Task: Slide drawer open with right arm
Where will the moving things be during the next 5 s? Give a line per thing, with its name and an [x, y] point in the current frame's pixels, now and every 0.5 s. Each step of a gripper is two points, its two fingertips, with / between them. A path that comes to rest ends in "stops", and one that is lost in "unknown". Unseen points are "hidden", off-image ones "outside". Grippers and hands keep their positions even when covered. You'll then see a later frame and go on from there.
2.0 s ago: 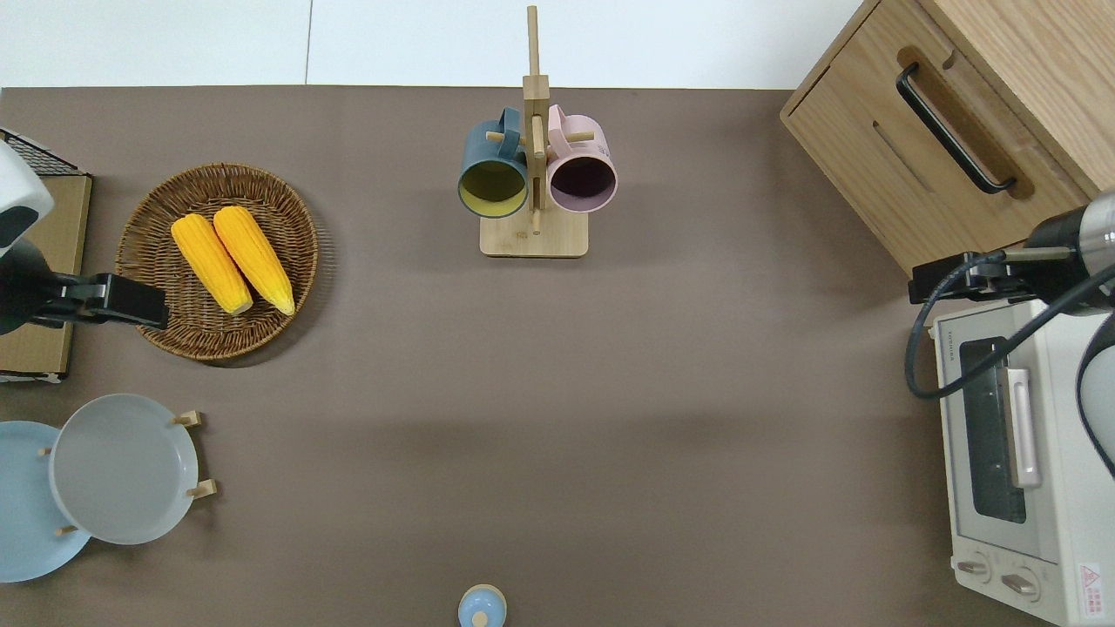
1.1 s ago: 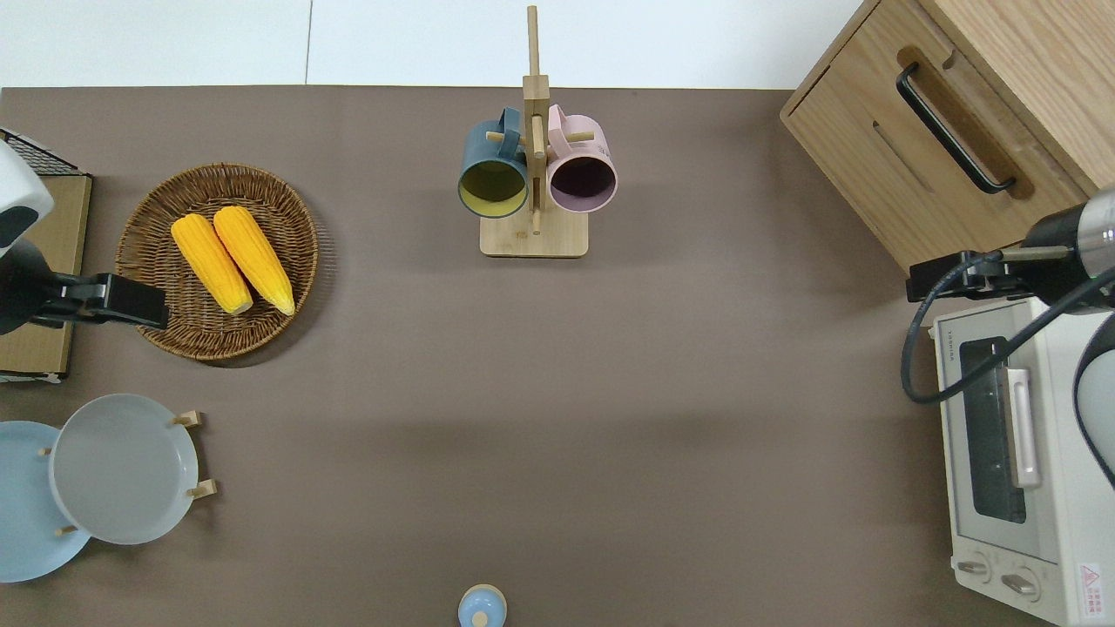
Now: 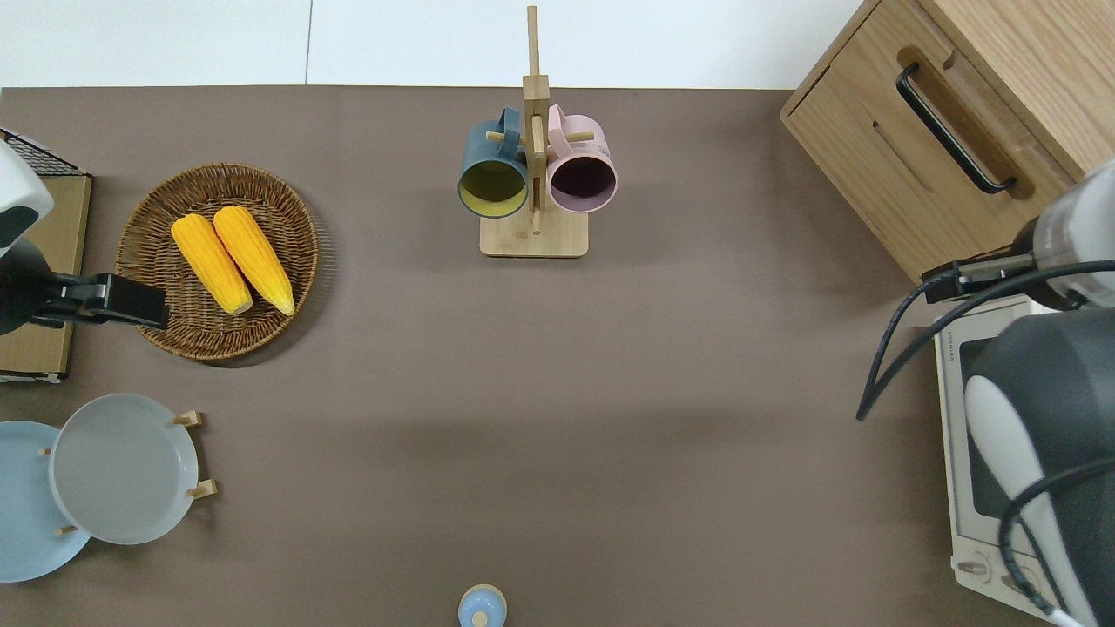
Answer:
wooden drawer with black handle: [1051, 73] [1051, 73] [1051, 73] [1051, 73] [1051, 73] [1051, 73] [1051, 73] [1051, 73] [1051, 73] [1046, 76] [1019, 93]
right gripper: [925, 275]/[927, 293] [959, 272]/[959, 290] [972, 176]/[977, 195] [960, 143]/[967, 159] [948, 110]/[956, 124] [975, 105]/[982, 117] [969, 106]/[976, 118] [964, 108]/[971, 120] [960, 116]/[967, 126] [955, 118]/[962, 129] [926, 140]/[933, 150]

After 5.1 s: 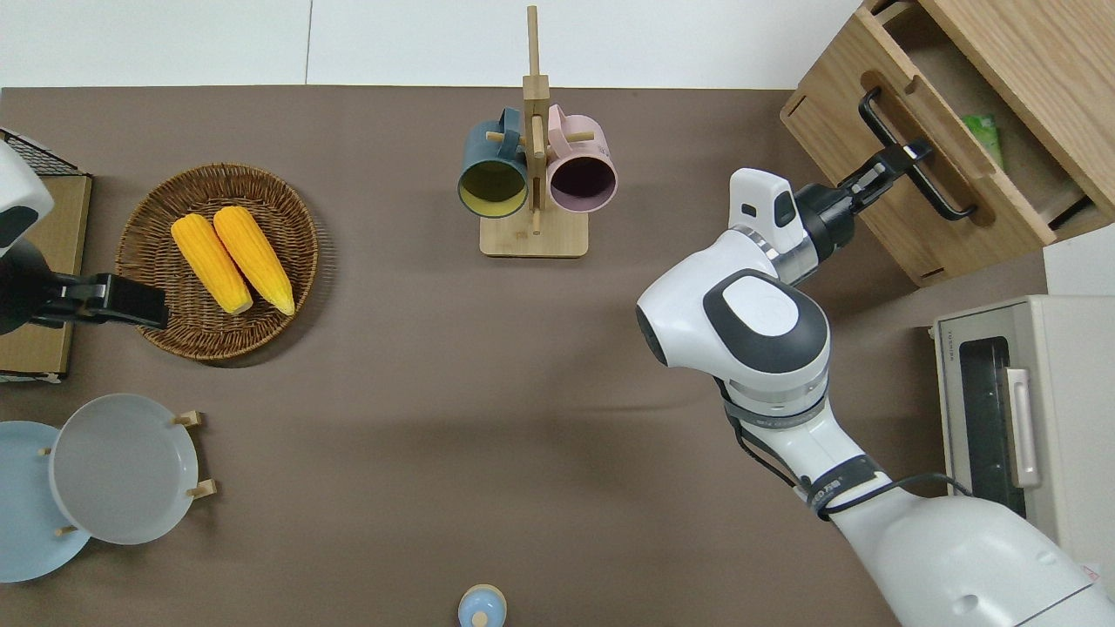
wooden drawer with black handle: [1016, 96] [986, 118] [927, 159] [904, 173] [887, 183] [880, 189] stops
small green packet: [977, 145] [945, 167] [883, 209] [861, 224] [845, 236] [836, 243] stops
right gripper: [922, 143]/[929, 153] [891, 165]/[898, 176] [822, 212]/[829, 223] [797, 229]/[804, 239] [779, 240]/[786, 250] [770, 242]/[777, 254] [764, 226]/[772, 239] [764, 237]/[772, 250] [759, 252]/[766, 267] [752, 267]/[758, 286] [745, 282]/[750, 304]

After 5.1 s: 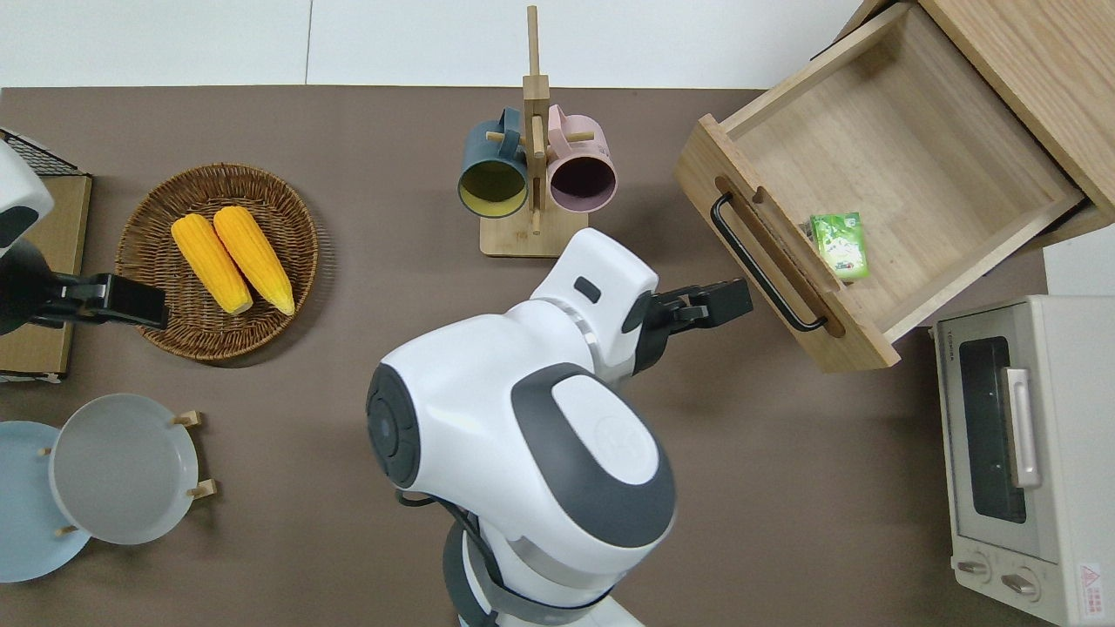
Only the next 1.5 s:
right gripper: [744, 284]/[749, 307] [874, 305]/[877, 324] [899, 300]/[899, 322] [854, 282]/[854, 305]

